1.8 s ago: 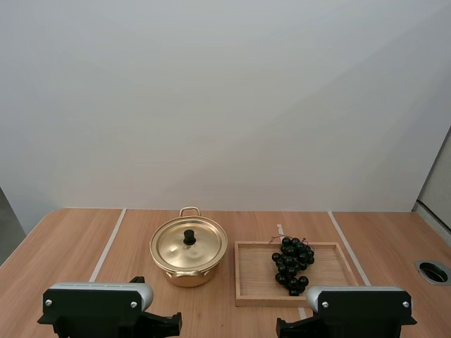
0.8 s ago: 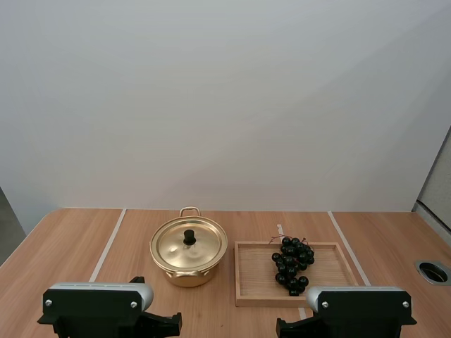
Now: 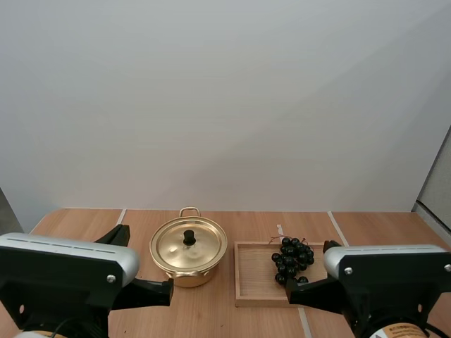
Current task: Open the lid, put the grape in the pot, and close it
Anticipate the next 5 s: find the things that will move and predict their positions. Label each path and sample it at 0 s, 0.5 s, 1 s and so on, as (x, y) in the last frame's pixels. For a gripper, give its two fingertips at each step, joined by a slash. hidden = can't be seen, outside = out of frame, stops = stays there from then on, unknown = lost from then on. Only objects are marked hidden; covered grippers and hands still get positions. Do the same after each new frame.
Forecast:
gold pot lid with black knob: (189, 244) (189, 244) (189, 244) (189, 244) (189, 244) (189, 244) (189, 244) (189, 244) (188, 243) (183, 209) (176, 128)
robot's left gripper: (124, 235)/(124, 235) (114, 226)/(124, 227) (92, 226)/(147, 234) (100, 238)/(152, 250) (145, 205)/(179, 225) (178, 212)/(203, 228) (186, 217)/(208, 233) (180, 227)/(201, 244) (188, 237)/(196, 244) (186, 213)/(194, 220) (177, 125)/(189, 134)
robot's right gripper: (329, 252)/(329, 252) (326, 238)/(348, 237) (309, 245)/(361, 243) (305, 256)/(355, 250) (295, 248)/(340, 243) (295, 250)/(339, 244) (295, 250)/(339, 243) (295, 250)/(339, 243) (295, 250)/(339, 243) (295, 247)/(339, 240) (292, 240)/(334, 235)

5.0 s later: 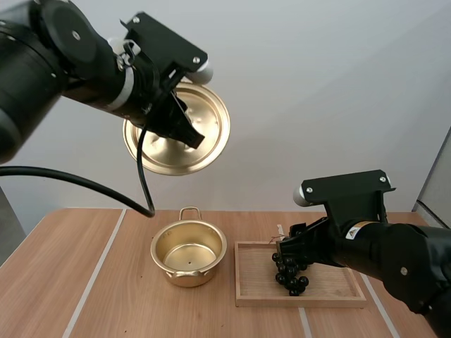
gold pot lid with black knob: (176, 128) (163, 90) (164, 95) (164, 98) (165, 98) (162, 70) (147, 15) (118, 15) stops
bunch of dark grapes: (292, 265) (292, 265) (292, 265) (292, 263) (295, 255) (291, 224) (227, 210) (197, 230) (198, 242) (199, 253) (197, 256)
robot's left gripper: (177, 125)/(189, 134) (160, 77)/(175, 89) (160, 84)/(175, 96) (160, 84)/(176, 97) (161, 85)/(176, 97) (155, 54)/(173, 67) outside/(158, 1) outside stops
robot's right gripper: (292, 240)/(334, 235) (280, 252)/(315, 250) (276, 255)/(308, 255) (275, 270)/(305, 268) (281, 267)/(300, 265) (274, 225)/(293, 222) (213, 212)/(231, 204) (186, 239)/(202, 229) (184, 248)/(199, 239) (177, 249)/(204, 234) (173, 227)/(202, 213)

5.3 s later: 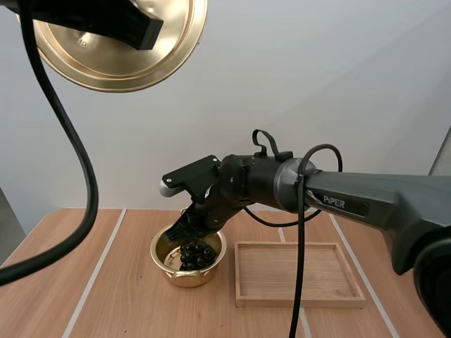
gold pot lid with black knob: (118, 15) (118, 15) (118, 16) (120, 19) (120, 21) (121, 21) (121, 21) (121, 21) (127, 36) (156, 114) (177, 200)
bunch of dark grapes: (197, 256) (197, 256) (196, 254) (193, 254) (190, 255) stops
robot's left gripper: outside outside outside outside/(128, 3) outside/(128, 4) outside/(128, 4) outside/(128, 4) outside/(128, 4) outside/(132, 9) (154, 97)/(167, 107) (183, 204)/(192, 213)
robot's right gripper: (191, 231)/(193, 230) (202, 247)/(202, 247) (202, 256)/(202, 256) (197, 251)/(197, 251) (195, 245)/(195, 245) (193, 225)/(193, 225) (183, 256)/(183, 256) (187, 229)/(187, 229) (246, 215)/(246, 215) (287, 233)/(287, 233) (298, 246)/(298, 246)

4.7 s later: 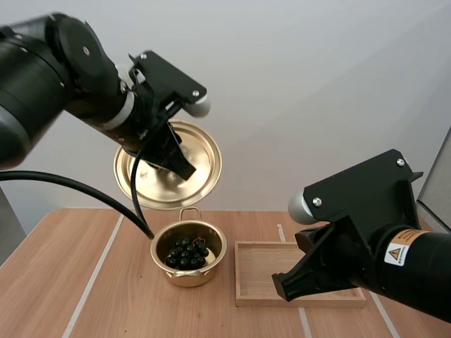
gold pot lid with black knob: (168, 165) (184, 224) (188, 235) (189, 241) stops
robot's left gripper: (167, 151)/(178, 161) (186, 214)/(194, 222) (190, 227)/(197, 234) (191, 233)/(197, 240) (188, 230)/(200, 243) (185, 215)/(204, 235) (173, 175)/(199, 206) (159, 202)/(160, 202) (138, 210)/(138, 210) (128, 224)/(128, 224) (135, 255)/(135, 255)
robot's right gripper: (299, 240)/(299, 240) (298, 247)/(298, 247) (298, 247)/(298, 247) (298, 247)/(298, 247) (298, 247)/(298, 247) (297, 247)/(297, 247) (297, 247)/(297, 247) (305, 243)/(305, 243) (340, 224)/(340, 224) (335, 225)/(335, 225) (321, 265)/(321, 265)

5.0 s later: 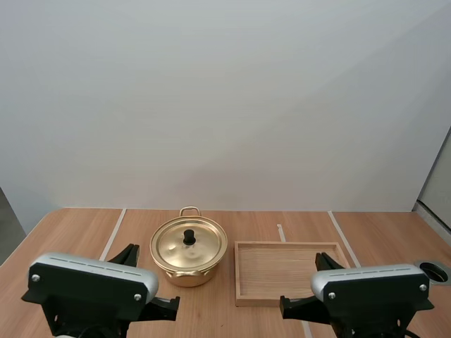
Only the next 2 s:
robot's left gripper: (135, 255)/(135, 255) (136, 273)/(136, 273) (135, 285)/(135, 285) stops
robot's right gripper: (321, 265)/(321, 265) (314, 294)/(314, 294) (316, 297)/(316, 297) stops

